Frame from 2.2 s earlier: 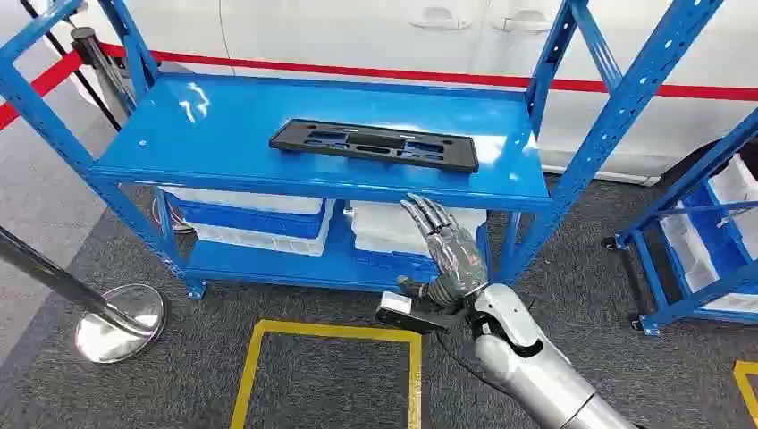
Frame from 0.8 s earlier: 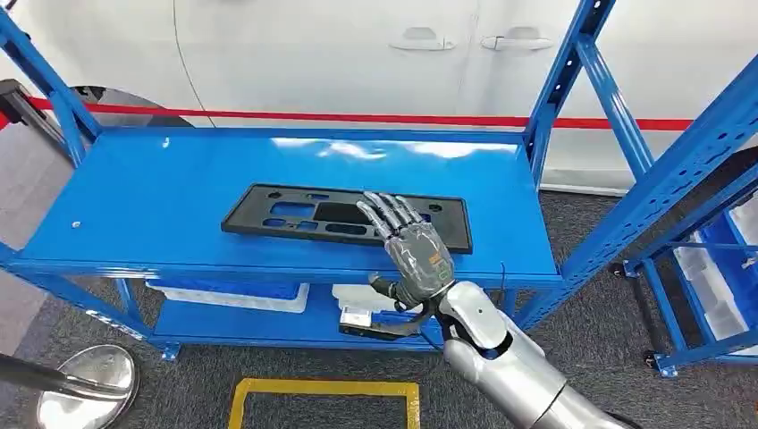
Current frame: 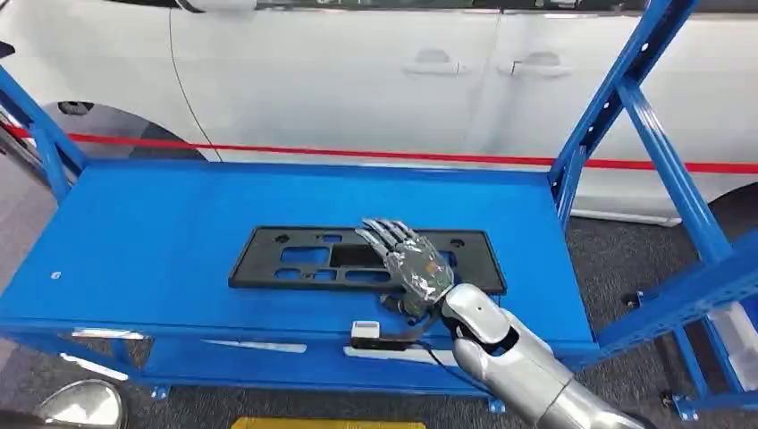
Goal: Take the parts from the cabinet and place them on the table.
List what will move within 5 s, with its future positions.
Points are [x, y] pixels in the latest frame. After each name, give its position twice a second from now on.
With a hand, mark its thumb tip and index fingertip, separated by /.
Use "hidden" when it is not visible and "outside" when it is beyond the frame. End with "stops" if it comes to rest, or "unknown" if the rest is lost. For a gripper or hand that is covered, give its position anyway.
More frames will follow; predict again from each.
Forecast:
black plastic license plate holder: [368, 260] [367, 271] [375, 265] [374, 259] [375, 249] [374, 235] [361, 263] [353, 301] [368, 321] [373, 329] [363, 330]
right robot hand: [385, 301]/[356, 231] [405, 312]/[370, 246] [411, 296]/[384, 251] [413, 285]/[391, 257] [418, 273]/[399, 246] [425, 260]/[409, 233] [416, 269]/[402, 246] [410, 287]/[396, 263] [404, 304]/[388, 279] [403, 306]/[387, 282] [397, 299]/[381, 276]

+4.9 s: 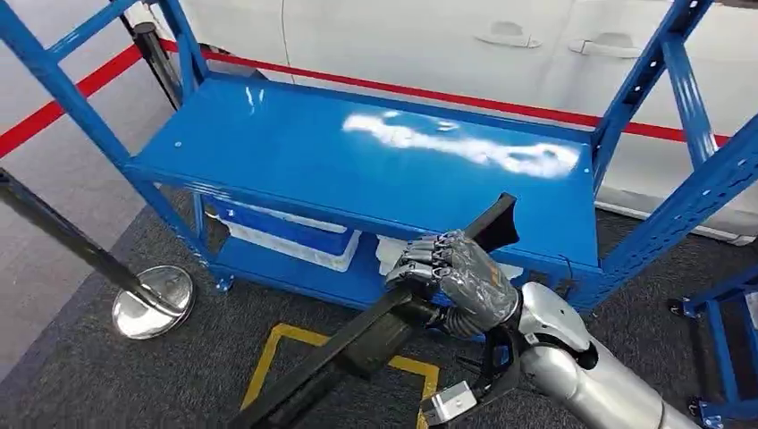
black plastic license plate holder: [373, 335] [322, 308] [326, 308] [371, 293] [417, 278] [462, 263] [479, 262] [486, 247] [490, 238] [497, 234] [505, 231]
right robot hand: [403, 303]/[387, 281] [374, 280]/[354, 255] [368, 270]/[353, 245] [409, 265]/[395, 241] [450, 261]/[437, 237] [491, 256]/[480, 232] [510, 251]/[497, 226] [517, 238]/[504, 211] [522, 223]/[508, 198] [527, 216]/[514, 191] [532, 210]/[521, 186]

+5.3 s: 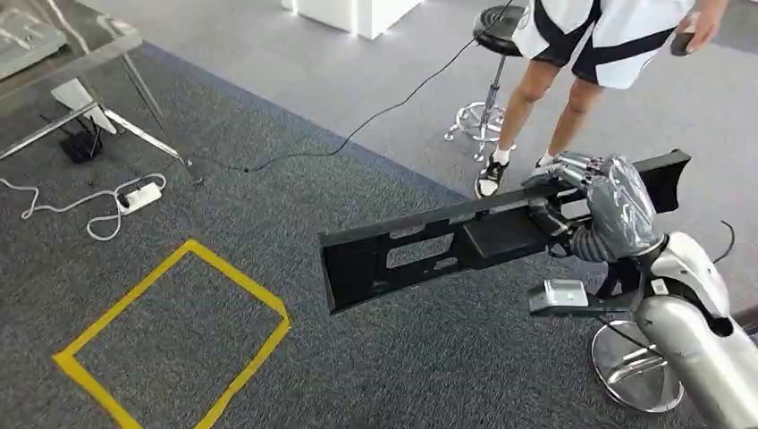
black plastic license plate holder: [509, 229] [535, 198] [546, 181] [553, 176] [560, 164] [565, 155] [568, 145] [587, 93] [597, 71] [598, 78] [584, 89]
right robot hand: [535, 206]/[525, 182] [552, 181]/[539, 157] [563, 163]/[548, 138] [568, 152]/[553, 126] [572, 143]/[557, 118] [576, 137]/[562, 113] [585, 109]/[571, 85] [638, 51]/[623, 25] [667, 32]/[653, 6] [665, 36]/[651, 10] [644, 44]/[631, 18]

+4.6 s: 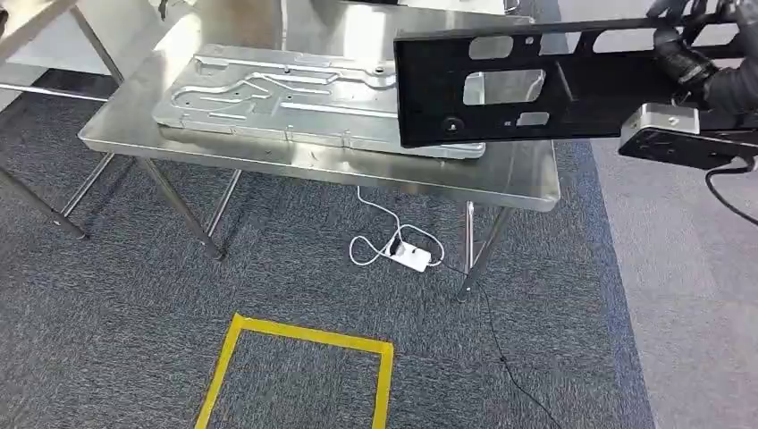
black plastic license plate holder: [598, 81] [580, 91] [561, 94] [559, 102] [569, 111] [578, 116] [557, 116] [514, 117] [481, 129] [463, 155] [453, 170]
right robot hand: [663, 38]/[649, 12] [640, 45]/[627, 20] [608, 55]/[595, 31] [591, 78]/[578, 54] [594, 91]/[582, 67] [599, 96]/[587, 73] [575, 99]/[564, 76] [531, 102]/[520, 78] [496, 114]/[485, 89] [476, 137]/[464, 113] [461, 153]/[449, 117]
seated person's right-side hand: outside outside outside [227, 4]/[233, 11] [233, 6]/[238, 14] [232, 13]/[236, 23] [229, 22]/[232, 32] [227, 29]/[230, 40] [225, 35]/[227, 46] [220, 39]/[224, 50] [218, 45]/[221, 56]

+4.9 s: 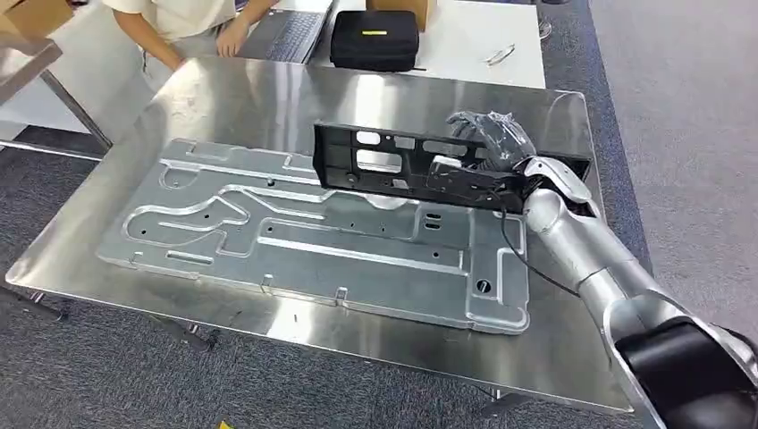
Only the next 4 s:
black plastic license plate holder: [452, 169] [454, 172] [455, 173] [443, 173] [438, 160] [436, 144] [433, 128] [391, 106] [349, 87]
right robot hand: [462, 153]/[448, 120] [456, 156]/[455, 107] [451, 154]/[454, 104] [440, 109]/[456, 37] [452, 115]/[473, 30] [470, 137]/[493, 42] [489, 158]/[512, 54] [530, 196]/[558, 92] [526, 260]/[549, 159]
seated person's right-side hand: [217, 44]/[220, 56] [222, 48]/[225, 60] [223, 49]/[226, 60] [221, 48]/[224, 59] [232, 39]/[237, 46] [246, 30]/[254, 30] [260, 20]/[271, 14] [224, 12]/[237, 5] [174, 6]/[186, 2]
seated person's left-side hand: outside outside outside outside outside outside [255, 11]/[271, 13] [220, 9]/[234, 14] [170, 7]/[184, 13]

